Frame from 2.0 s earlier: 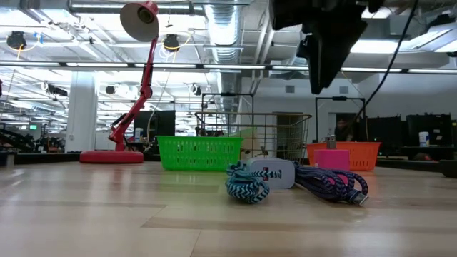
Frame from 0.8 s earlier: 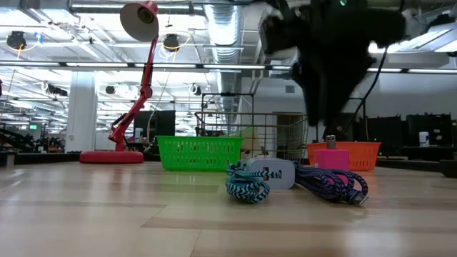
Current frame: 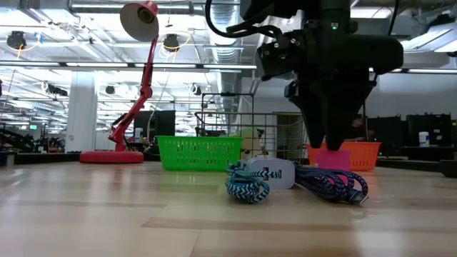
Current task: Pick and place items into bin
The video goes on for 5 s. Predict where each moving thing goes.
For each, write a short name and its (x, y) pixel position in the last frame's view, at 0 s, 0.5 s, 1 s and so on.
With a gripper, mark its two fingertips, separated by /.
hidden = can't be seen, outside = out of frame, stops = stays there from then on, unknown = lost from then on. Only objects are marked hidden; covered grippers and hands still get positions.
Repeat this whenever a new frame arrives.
pink wall charger: (332, 165) (332, 165) (332, 165) (332, 165) (332, 165) (332, 165) (332, 165) (333, 165) (333, 165) (335, 163) (344, 154)
robot's right gripper: (331, 149)/(316, 147) (334, 149)/(318, 148) (342, 149)/(323, 147) (337, 148)/(318, 148) (332, 148)/(314, 148) (337, 148)/(318, 148) (336, 148)/(317, 148) (345, 147)/(324, 149) (341, 159)/(321, 158) (353, 183)/(332, 179) (346, 182)/(329, 179)

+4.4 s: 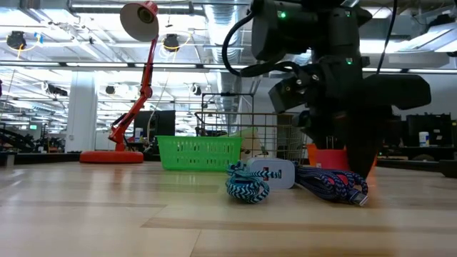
pink wall charger: (333, 165) (343, 155) (352, 146) (355, 132) (339, 112) (337, 132) (340, 160) hidden hidden hidden hidden
robot's right gripper: (356, 183)/(334, 179) (348, 183)/(329, 179) (372, 174)/(358, 172) (369, 143)/(360, 140) (344, 115)/(341, 113) (339, 124)/(338, 121) (334, 127)/(334, 123) (329, 125)/(329, 121) (300, 111)/(299, 112) (275, 121)/(272, 126) (273, 129)/(267, 134)

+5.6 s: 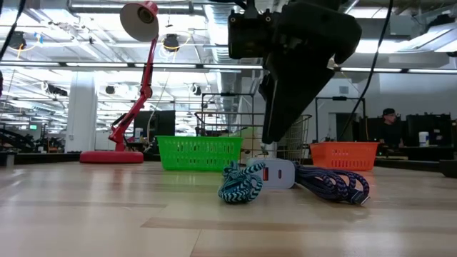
white USB charger: (271, 173) (271, 173) (271, 173) (271, 173) (271, 173) (259, 161) (254, 155) (264, 126) (288, 95) (301, 102) (322, 118)
teal braided cable: (241, 183) (241, 183) (241, 183) (241, 183) (241, 183) (239, 183) (229, 182) (225, 181) stops
robot's left gripper: outside (223, 17)/(223, 10) outside outside outside stops
robot's right gripper: (273, 139)/(267, 142) (265, 139)/(262, 138) (274, 140)/(269, 139) (274, 140)/(268, 139) (274, 147)/(267, 146) (269, 168)/(263, 164) (268, 200)/(263, 192) (268, 162)/(264, 158) (314, 107)/(310, 99) (313, 115)/(313, 108) (339, 133)/(339, 125)

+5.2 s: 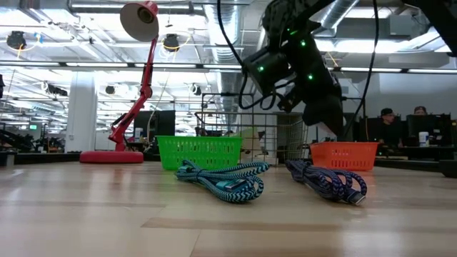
white USB charger: (330, 125) (326, 90) (345, 109) (345, 137) hidden hidden hidden hidden hidden hidden hidden
robot's right gripper: (342, 134)/(341, 126) (336, 104)/(338, 98) (355, 118)/(356, 113) (351, 128)/(353, 122) (358, 126)/(358, 119) (357, 96)/(354, 93) (358, 14)/(347, 26) outside outside outside outside

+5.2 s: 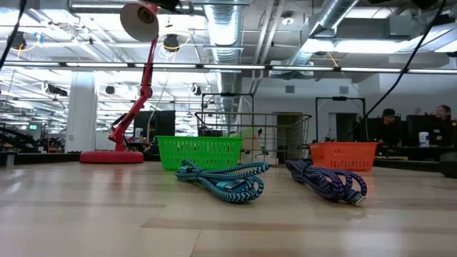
teal braided cable: (225, 181) (225, 181) (225, 181) (225, 181) (225, 181) (225, 181) (226, 181) (219, 149) (214, 91) (201, 81) (197, 91)
robot's left gripper: outside (190, 92)/(168, 91) (206, 131)/(182, 135) (218, 151)/(192, 158) (224, 150)/(194, 159) (220, 172)/(191, 181) (212, 187)/(185, 192) (201, 151)/(200, 151) (199, 92)/(199, 92) (190, 80)/(190, 80) (189, 94)/(188, 94)
robot's right gripper: outside outside/(373, 7) outside/(374, 10) outside/(373, 13) stops

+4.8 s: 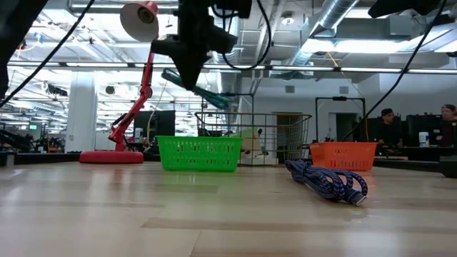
teal braided cable: (197, 90) (198, 93) (191, 145) stops
purple braided cable: (328, 182) (328, 182) (328, 182) (328, 182) (328, 182) (328, 182) (328, 182) (328, 182) (328, 182) (287, 148) (215, 94)
robot's left gripper: (190, 90)/(190, 90) (189, 95)/(189, 95) (194, 95)/(191, 95) (199, 93)/(195, 93) (172, 73)/(164, 68) outside outside outside outside outside outside
robot's right gripper: outside/(372, 15) outside/(372, 15) outside/(372, 15) outside/(372, 15) (365, 3)/(361, 33) (280, 13)/(293, 48) (244, 13)/(261, 55) (288, 91)/(316, 118) (283, 187)/(320, 199) (276, 155)/(278, 155) (213, 98)/(213, 98)

